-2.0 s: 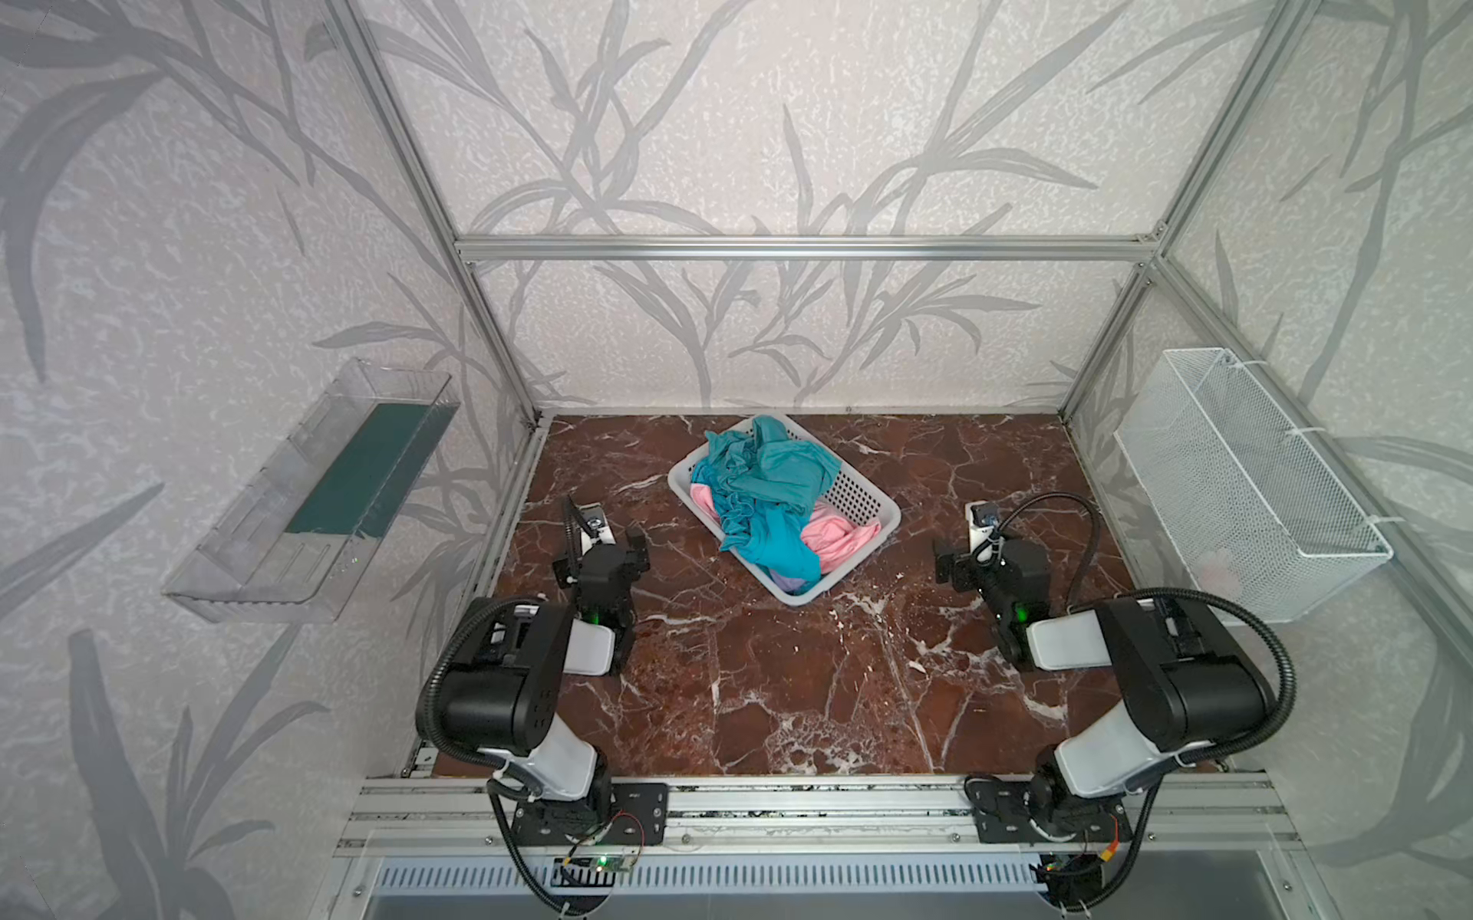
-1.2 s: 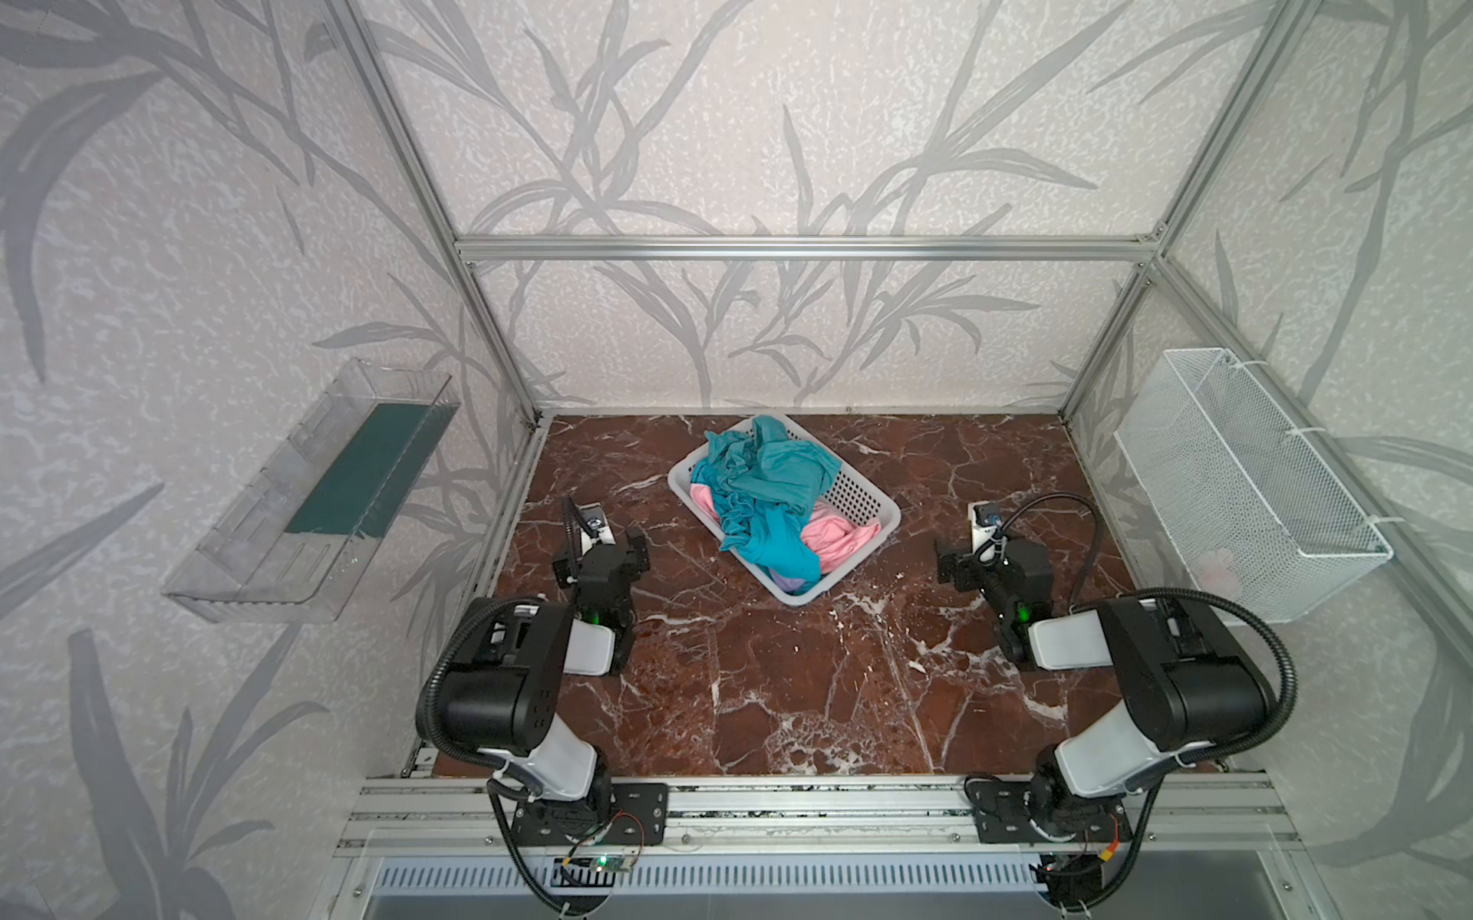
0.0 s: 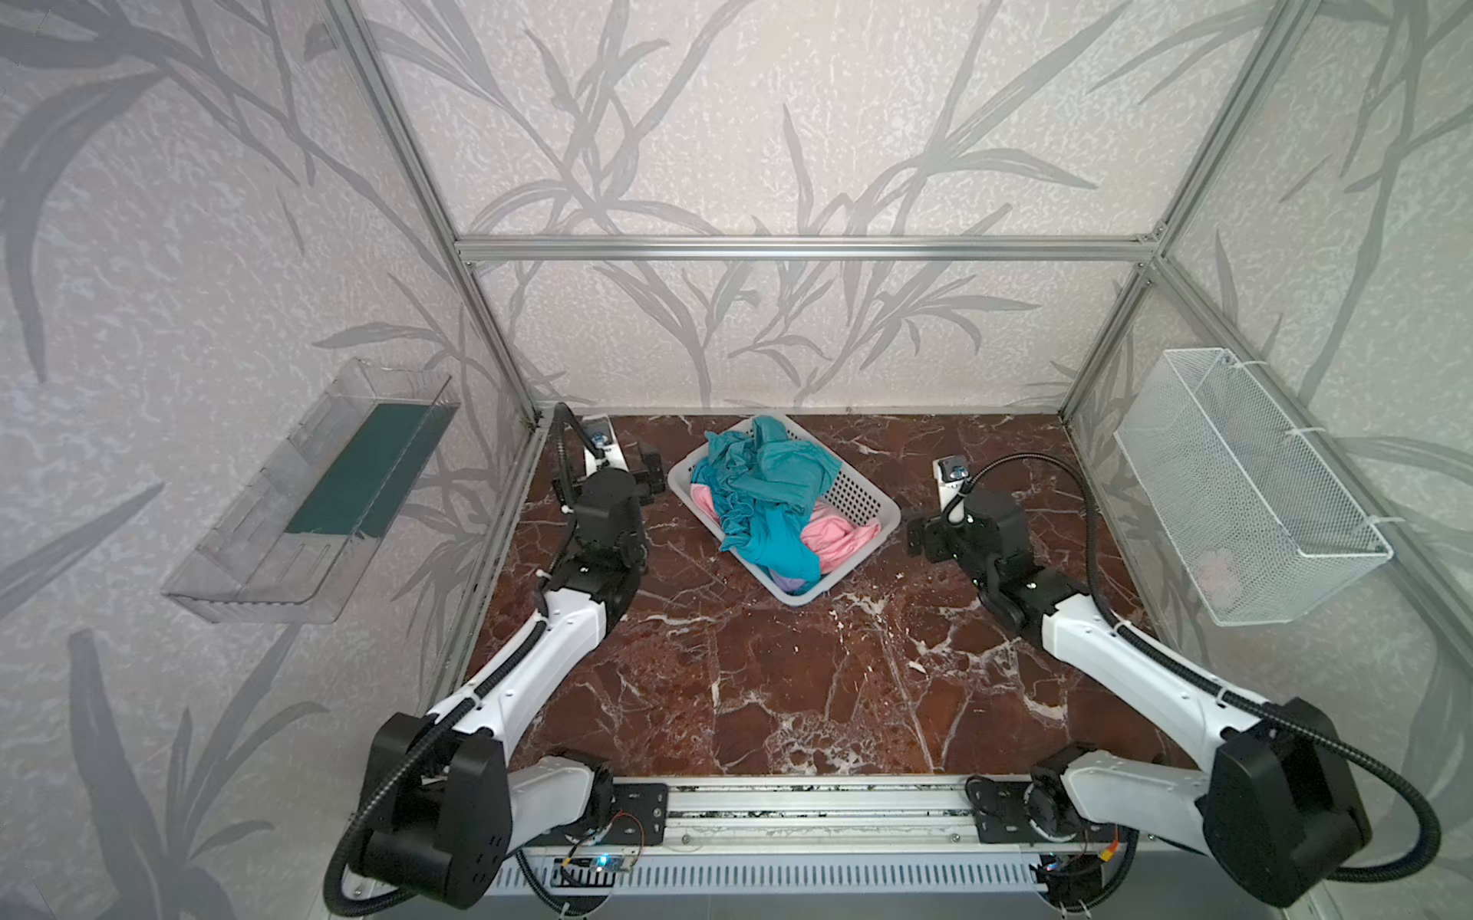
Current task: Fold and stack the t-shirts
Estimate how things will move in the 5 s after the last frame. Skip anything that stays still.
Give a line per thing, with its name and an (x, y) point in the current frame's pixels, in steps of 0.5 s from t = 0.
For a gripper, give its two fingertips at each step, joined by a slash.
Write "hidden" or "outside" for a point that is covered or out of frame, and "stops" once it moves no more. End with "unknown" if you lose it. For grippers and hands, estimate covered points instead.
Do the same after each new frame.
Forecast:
grey plastic laundry basket: (785, 506) (785, 506) (794, 504) (875, 494) (907, 490) (907, 490) (907, 490) (907, 490) (954, 470) (1003, 450) (1027, 437)
teal printed t-shirt: (769, 467) (769, 467) (776, 467) (848, 449) (875, 441) (829, 462) (707, 538) (676, 588) (670, 598) stops
turquoise blue t-shirt: (766, 531) (766, 531) (773, 534) (847, 516) (877, 508) (877, 498) (877, 469) (877, 469) (928, 452) (982, 431) (1006, 416)
pink t-shirt: (810, 531) (810, 531) (813, 531) (888, 520) (918, 515) (918, 510) (916, 497) (916, 497) (967, 480) (1017, 463) (1040, 453)
robot's left gripper: (572, 454)/(636, 442) (582, 507)/(615, 486) (690, 536)/(713, 521) (804, 517)/(826, 509) (754, 508)/(792, 494) (723, 493)/(764, 478) (636, 514)/(685, 487) (665, 532)/(707, 510) (673, 530)/(712, 511) (684, 529)/(721, 512) (697, 526)/(733, 510)
robot's right gripper: (908, 510)/(966, 496) (844, 516)/(878, 503) (852, 528)/(889, 520) (901, 485)/(950, 484) (895, 472)/(916, 473) (824, 433)/(828, 432) (774, 527)/(810, 506) (827, 524)/(866, 509) (877, 509)/(884, 507) (953, 478)/(960, 478) (963, 460)/(970, 460)

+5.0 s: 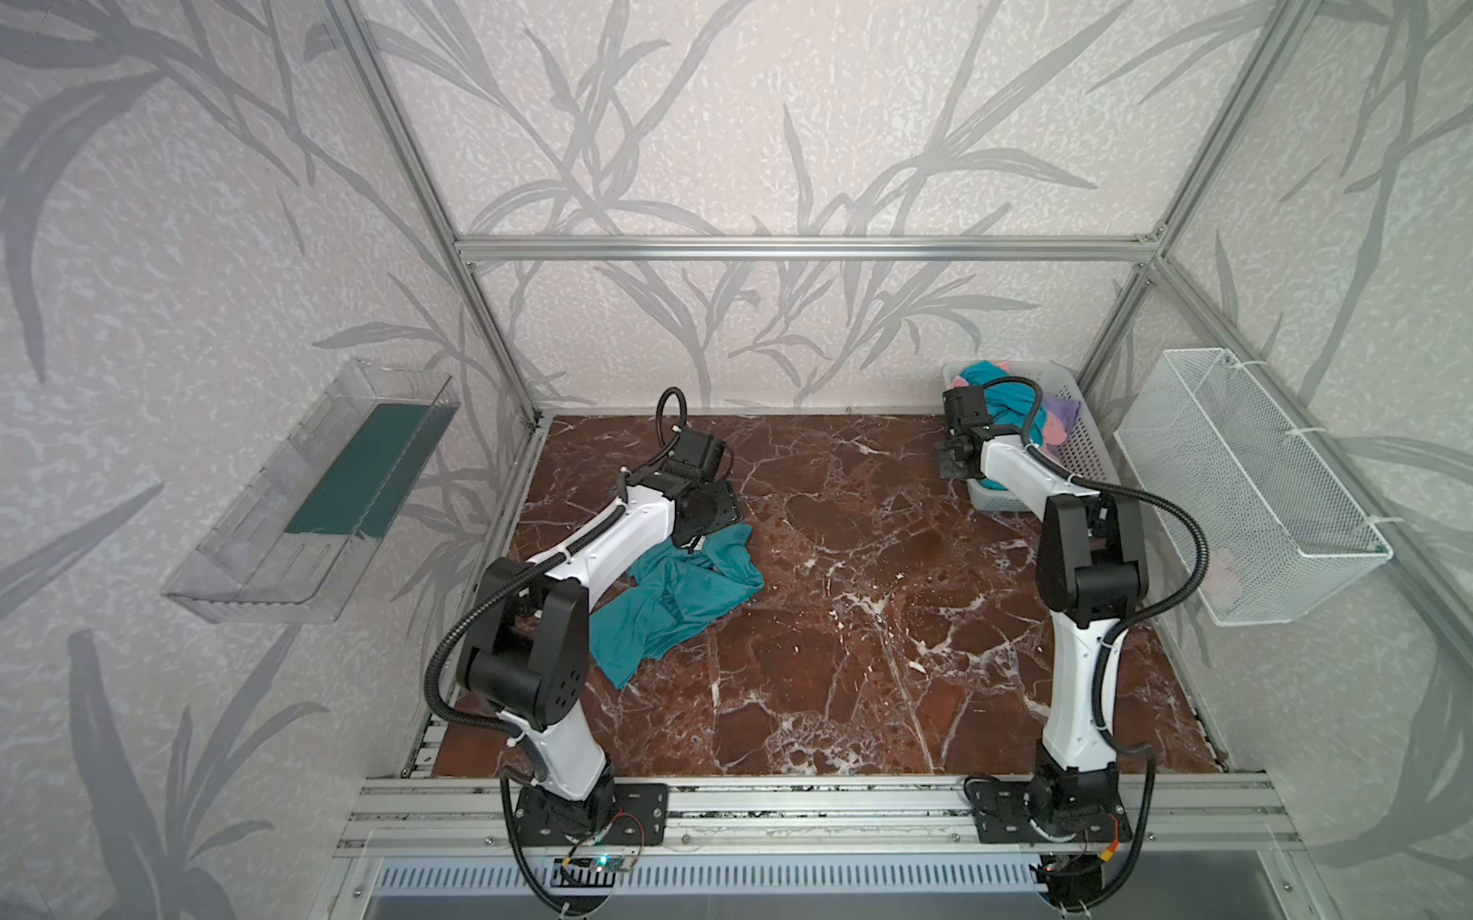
teal printed t-shirt: (670, 598) (670, 598) (670, 598) (670, 598) (671, 598) (674, 598) (678, 588) (709, 549) (754, 547) (781, 552) (776, 554)
robot's left gripper: (697, 526)/(733, 510) (696, 528)/(736, 511) (672, 533)/(724, 511) (643, 582)/(690, 561) (649, 602)/(691, 581) (645, 650)/(685, 627) (662, 615)/(662, 615) (642, 551)/(642, 551) (656, 512)/(656, 512) (672, 558)/(672, 558) (668, 558)/(668, 558)
robot's right gripper: (963, 460)/(970, 460) (974, 461)/(989, 460) (954, 478)/(999, 477) (817, 542)/(849, 527) (728, 582)/(756, 568) (729, 575)/(737, 572) (741, 573)/(744, 571) (785, 513)/(787, 513) (841, 431)/(853, 430) (824, 548)/(830, 546) (777, 590)/(803, 574)

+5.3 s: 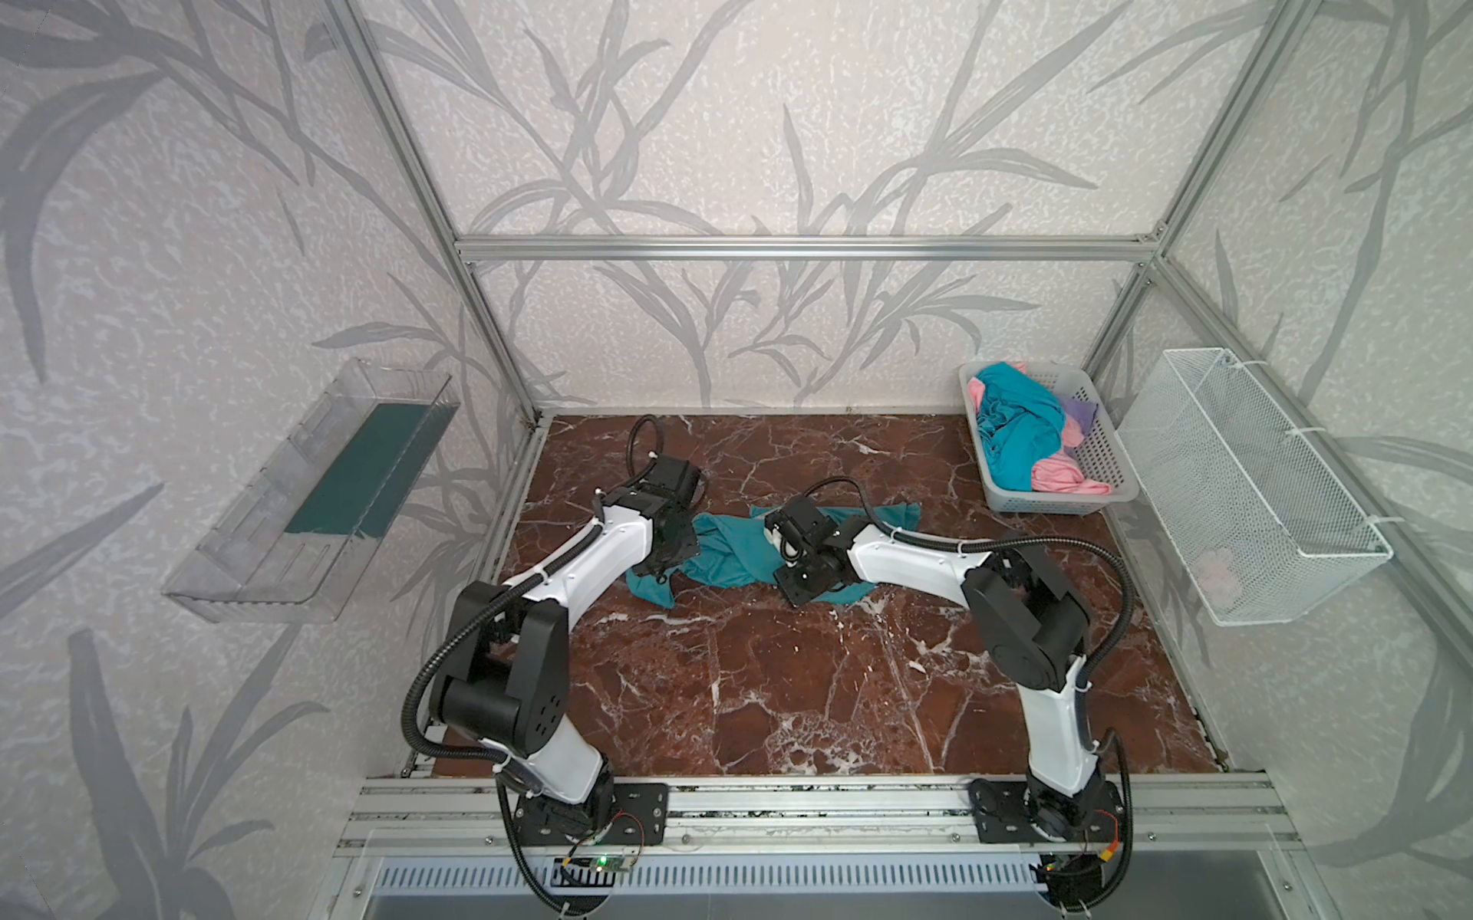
robot's left gripper: (666, 555)/(666, 555) (639, 553)/(639, 553) (641, 559)/(660, 552) (646, 548)/(665, 541) (633, 555)/(662, 545) (623, 562)/(665, 547) (648, 553)/(648, 553) (613, 404)/(613, 404) (589, 434)/(589, 434) (636, 588)/(671, 569) (679, 593)/(714, 581)
robot's right gripper: (791, 588)/(793, 587) (846, 506)/(848, 506) (844, 513)/(862, 514) (854, 531)/(863, 530) (830, 563)/(845, 562) (837, 549)/(839, 550) (845, 544)/(846, 544) (869, 418)/(870, 418) (923, 393)/(924, 394) (922, 555)/(923, 556) (917, 549)/(918, 549)

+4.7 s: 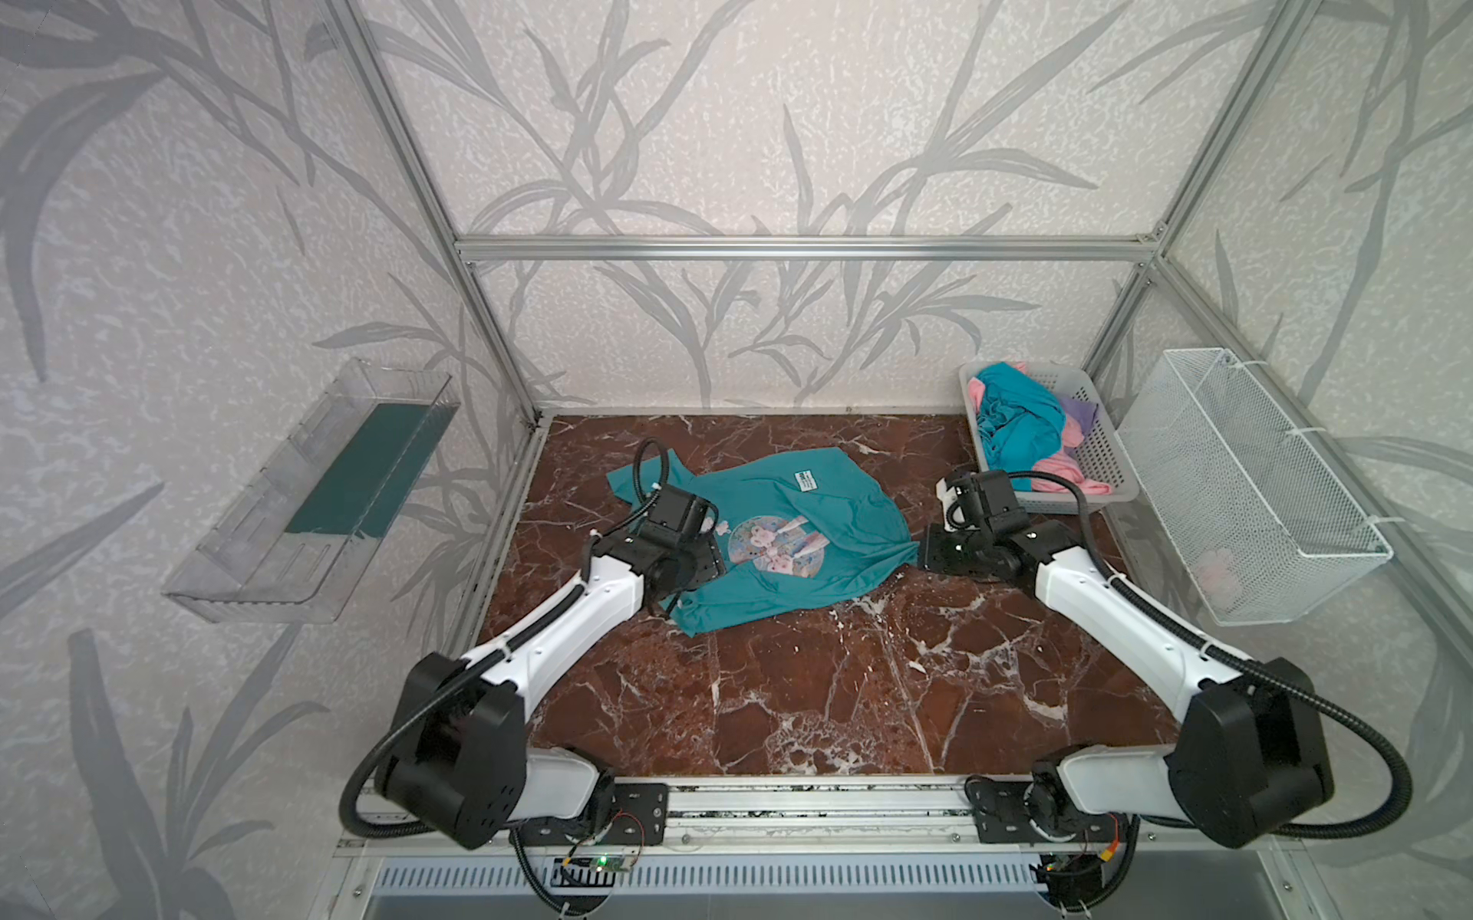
teal printed t-shirt: (764, 538) (764, 538) (759, 531) (758, 444) (766, 462) (776, 576) (776, 580) (776, 580) (785, 578) (787, 566) (788, 561)
robot's left gripper: (672, 576)/(712, 558) (699, 574)/(700, 574) (685, 468)/(685, 468) (616, 261)/(616, 261) (571, 435)/(571, 435) (574, 625)/(600, 603) (619, 592)/(644, 572) (671, 528)/(699, 509) (685, 519)/(711, 503) (683, 486)/(708, 472) (686, 459)/(713, 446)
robot's right gripper: (920, 552)/(921, 552) (917, 549)/(918, 549) (907, 497)/(909, 497) (903, 297)/(905, 297) (945, 478)/(947, 478) (933, 594)/(956, 599) (870, 566)/(877, 565) (872, 599)/(880, 599) (888, 583)/(902, 584) (900, 576)/(914, 579) (889, 585)/(902, 587)

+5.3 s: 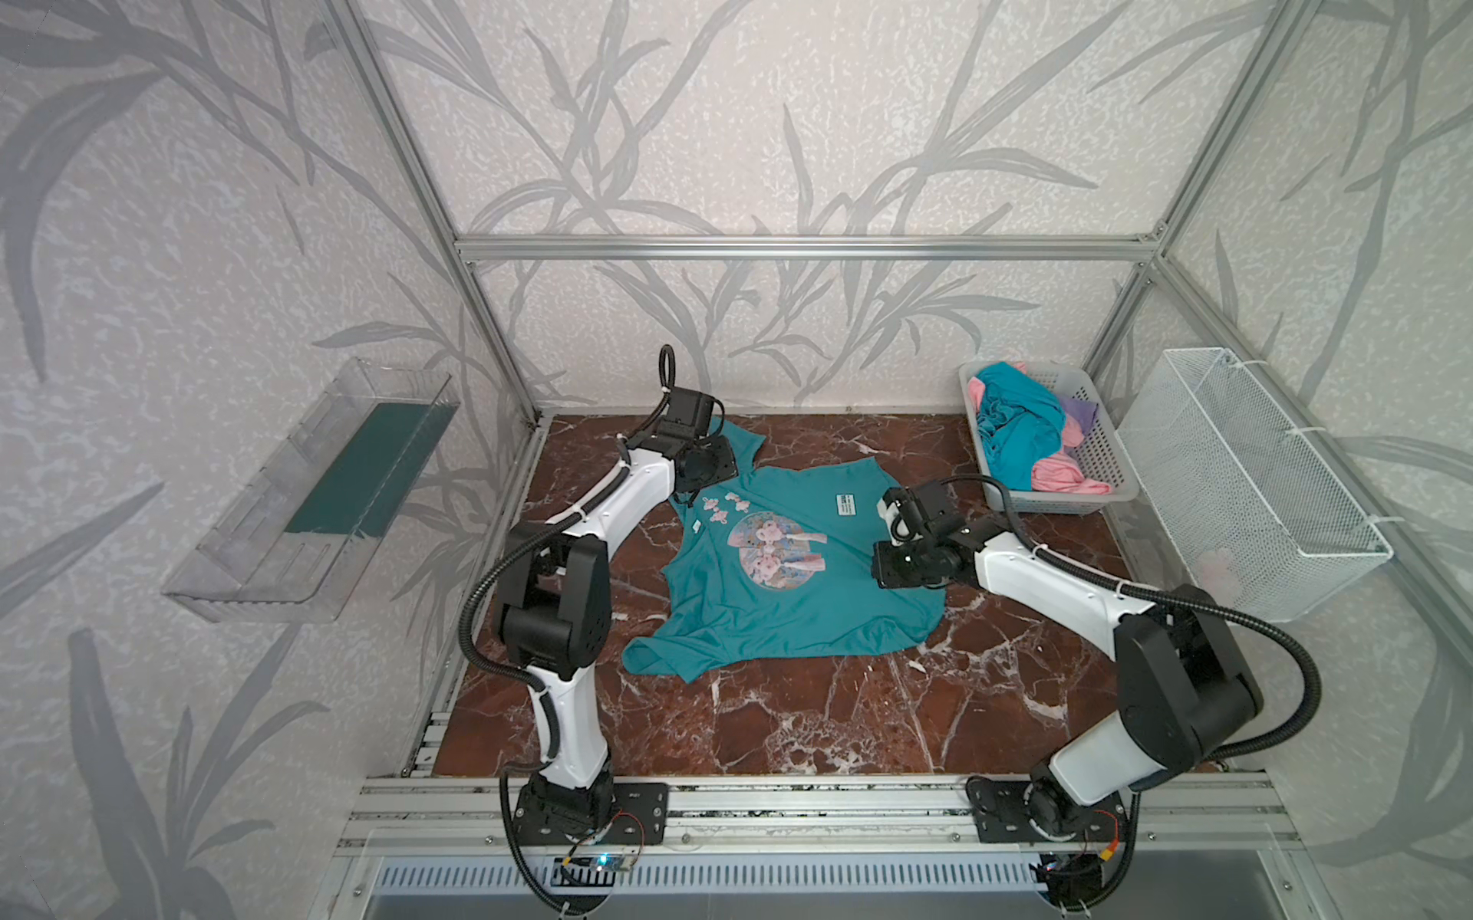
robot's left gripper: (709, 472)/(731, 463) (694, 523)/(720, 513) (646, 556)/(672, 542) (643, 572)/(672, 556) (667, 578)/(669, 577) (641, 619)/(644, 618) (628, 590)/(649, 576) (669, 594)/(694, 582) stops
robot's right gripper: (873, 572)/(880, 572) (875, 590)/(881, 589) (883, 591)/(890, 591) (887, 591)/(894, 591) (884, 588)/(890, 588) (884, 587)/(890, 587) (893, 587)/(900, 587) (873, 635)/(887, 631) (887, 631)/(904, 627) (919, 649)/(920, 649) (948, 692)/(955, 691)

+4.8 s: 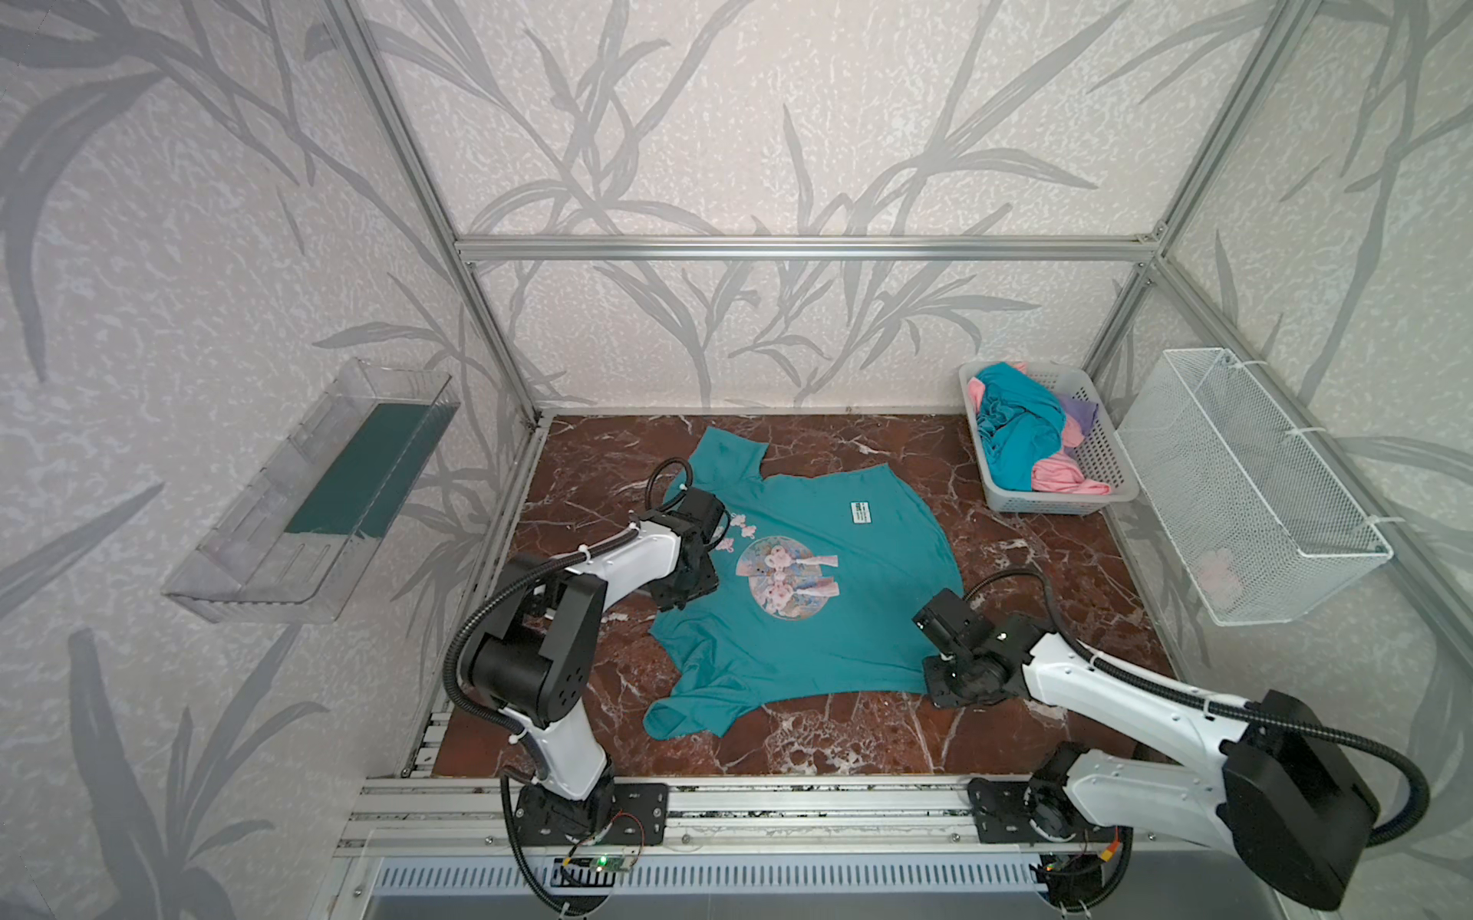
robot's left gripper: (673, 599)/(699, 588) (662, 580)/(689, 568) (617, 643)/(639, 625) (578, 643)/(596, 619) (600, 647)/(618, 624) (640, 631)/(661, 607) (673, 587)/(689, 572) (649, 558)/(665, 544) (639, 560)/(662, 542) (670, 627)/(693, 609) (650, 668)/(673, 649)
robot's right gripper: (945, 688)/(949, 688) (932, 683)/(955, 677) (777, 718)/(784, 699) (716, 751)/(720, 725) (724, 732)/(724, 730) (778, 748)/(778, 746) (794, 735)/(794, 733) (771, 725)/(779, 704) (814, 562)/(832, 553) (844, 532)/(864, 529) (858, 510)/(879, 509)

